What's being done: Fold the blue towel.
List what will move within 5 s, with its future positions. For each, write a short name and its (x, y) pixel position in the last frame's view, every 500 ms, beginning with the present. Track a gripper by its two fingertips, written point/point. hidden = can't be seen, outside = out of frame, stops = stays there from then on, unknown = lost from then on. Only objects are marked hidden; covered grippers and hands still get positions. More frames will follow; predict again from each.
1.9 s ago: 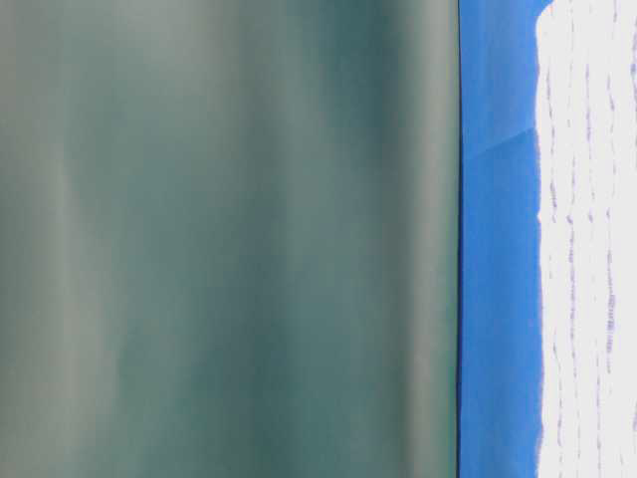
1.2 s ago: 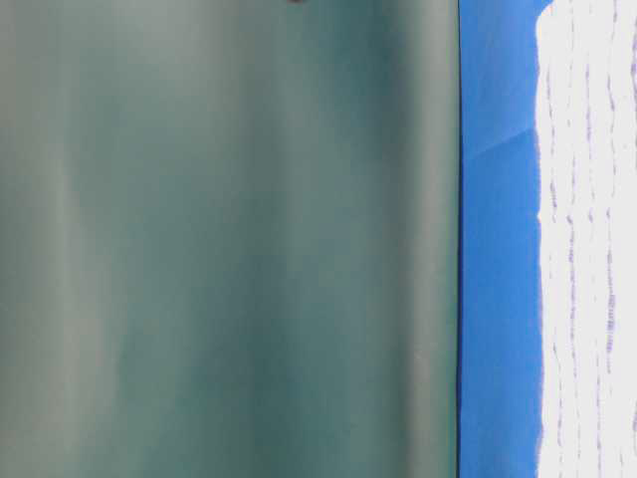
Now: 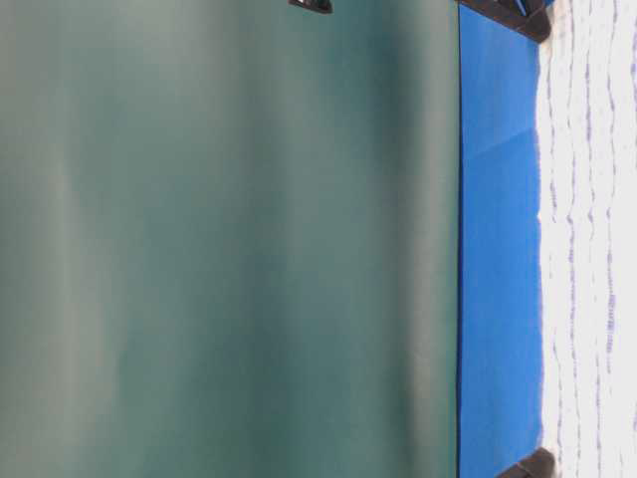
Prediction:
white towel with blue stripes: (591, 239) (590, 238) (582, 238) (575, 240) (594, 246) (609, 285) (621, 304) (633, 241) (633, 239) (632, 230) (625, 212)
left gripper: (546, 452)/(551, 458) (540, 455)/(545, 461) (520, 457)/(525, 462) (494, 457)/(500, 463) outside outside outside outside outside outside outside
right gripper: (541, 40)/(548, 33) (530, 42)/(537, 35) (511, 37)/(520, 30) (493, 27)/(502, 20) outside outside outside outside outside outside outside

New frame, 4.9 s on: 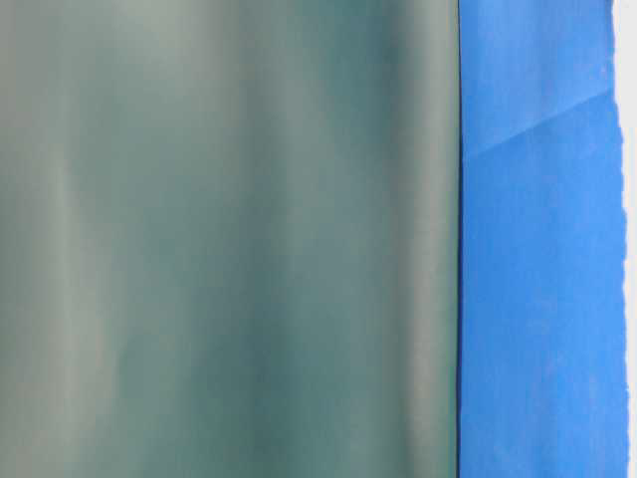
white towel with blue stripes: (629, 209) (604, 223) (586, 228) (575, 232) (556, 225) (536, 156) (525, 81) (536, 108) (548, 141) (562, 180) (574, 214)
left gripper: outside outside outside outside (508, 285)/(516, 295) (471, 114)/(480, 120) (441, 1)/(451, 2) (525, 5)/(536, 11) (586, 52)/(596, 62) (616, 159)/(620, 170) (635, 280)/(635, 292)
right gripper: outside outside outside (467, 64)/(476, 57) (417, 149)/(424, 142) (387, 179)/(394, 173) (391, 163)/(398, 157) (402, 182)/(409, 176) (412, 204)/(419, 198) (420, 231)/(427, 225) (427, 247)/(435, 241)

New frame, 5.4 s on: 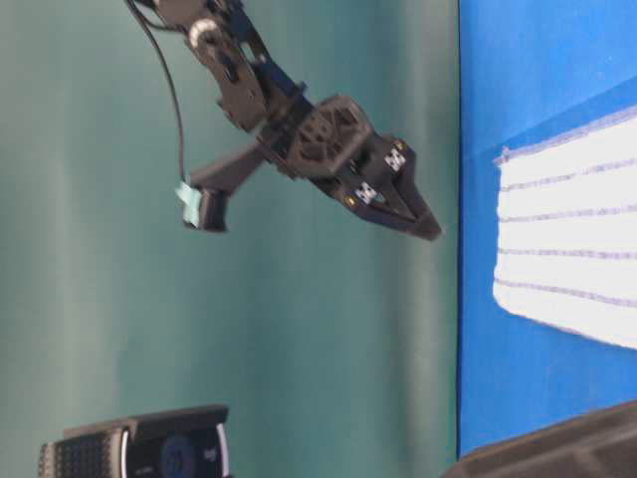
white towel with blue stripes: (577, 231) (577, 231) (577, 231) (577, 231) (577, 231) (577, 231) (577, 231) (570, 230) (561, 229) (575, 219) (589, 210)
left gripper: (635, 398)/(635, 411) (470, 399)/(480, 413) (415, 426)/(427, 439) (387, 408)/(398, 419) (407, 364)/(417, 372) (453, 324)/(461, 332) (499, 285)/(506, 291) (493, 275)/(499, 281) (475, 272)/(481, 278) (526, 290)/(535, 298) (576, 308)/(588, 318)
right gripper: (432, 238)/(440, 232) (387, 140)/(395, 133) (373, 67)/(398, 48) (378, 60)/(403, 47) (409, 95)/(430, 90) (455, 132)/(470, 127) (501, 170)/(510, 164) (500, 176)/(507, 170) (486, 174)/(494, 168) (530, 148)/(540, 139) (574, 122)/(587, 111)

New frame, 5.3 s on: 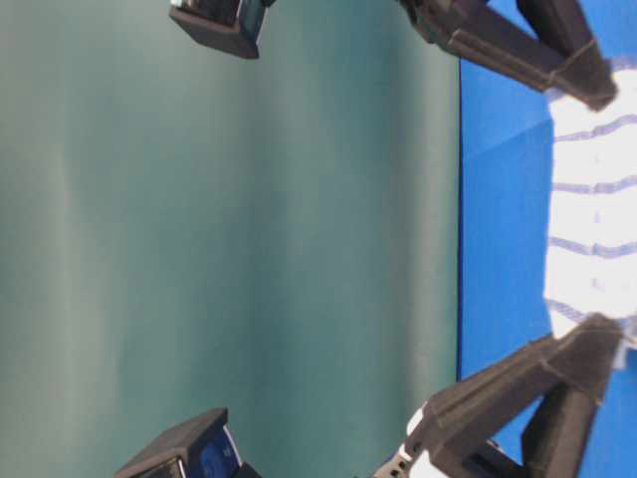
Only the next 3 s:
white towel with blue stripes: (597, 204) (604, 201) (615, 221) (617, 229) stops
left gripper: (605, 318)/(619, 330) (620, 316)/(632, 327) (616, 315)/(635, 343) (506, 336)/(529, 385) outside outside outside
right gripper: (599, 107)/(613, 95) (610, 100)/(625, 88) (603, 96)/(635, 68) (493, 98)/(535, 51) outside outside outside

